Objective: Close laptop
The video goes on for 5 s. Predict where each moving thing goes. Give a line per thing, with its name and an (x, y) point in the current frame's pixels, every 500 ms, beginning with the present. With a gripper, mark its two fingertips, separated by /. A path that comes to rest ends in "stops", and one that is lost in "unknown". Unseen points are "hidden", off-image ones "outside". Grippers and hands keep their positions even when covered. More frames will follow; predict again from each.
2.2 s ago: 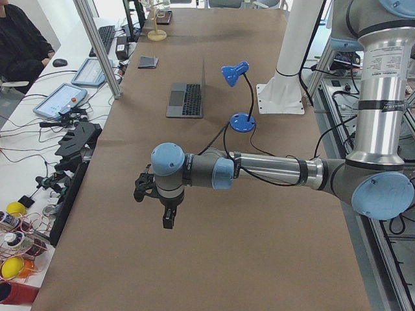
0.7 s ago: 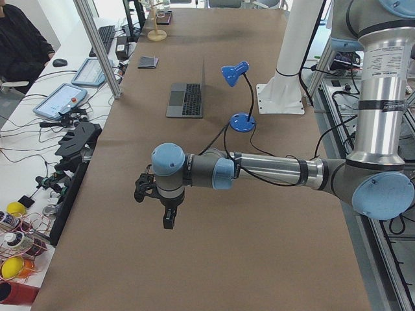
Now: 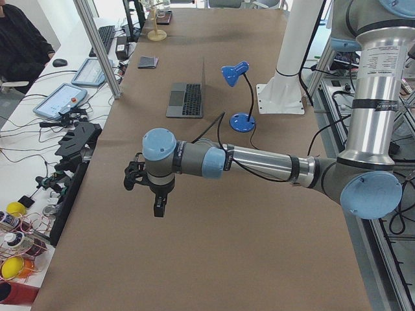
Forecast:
robot's left gripper: (161, 212)/(166, 189) (158, 160)/(159, 140) (181, 112)/(180, 95) (195, 97)/(194, 84) (201, 92)/(201, 87) (207, 88)/(207, 88) (212, 87)/(212, 87) (211, 87)/(211, 87) (209, 87)/(209, 87) (206, 86)/(206, 86) (199, 86)/(199, 86)
robot's right gripper: (194, 5)/(195, 0) (190, 10)/(191, 6) (191, 18)/(192, 16) (201, 29)/(202, 28) (213, 36)/(213, 35) (221, 40)/(221, 40) (224, 48)/(224, 48) (217, 56)/(217, 56) (210, 58)/(210, 58) (202, 59)/(202, 59) (194, 59)/(194, 59)

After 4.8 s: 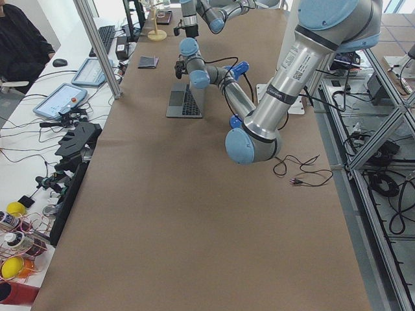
robot's left gripper: (203, 86)/(203, 86) (193, 87)/(193, 87) (184, 92)/(184, 92) (175, 98)/(175, 98) (170, 102)/(170, 102) (171, 104)/(171, 104) (171, 103)/(171, 103) (167, 99)/(167, 98) (152, 114)/(154, 102) (145, 139)/(151, 123) (153, 173)/(158, 155)
robot's right gripper: (197, 60)/(197, 60) (190, 60)/(190, 60) (177, 69)/(177, 69) (170, 75)/(170, 75) (172, 83)/(172, 83) (176, 90)/(176, 90) (170, 83)/(170, 83) (165, 67)/(166, 66) (165, 44)/(166, 40) (170, 18)/(169, 14) (184, 12)/(183, 7)

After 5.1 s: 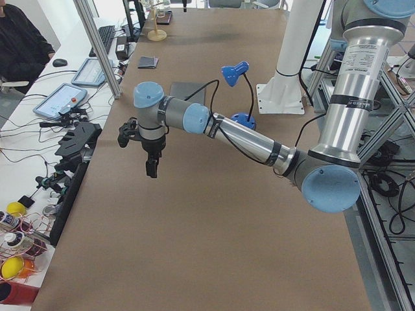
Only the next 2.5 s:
robot's left gripper: (154, 176)/(159, 157) (159, 198)/(163, 178) (161, 210)/(165, 189) (162, 208)/(166, 187) (162, 211)/(165, 189) (164, 214)/(167, 191)
robot's right gripper: (186, 12)/(185, 7) (193, 13)/(193, 8) (195, 13)/(195, 8) (195, 10)/(195, 5) stops

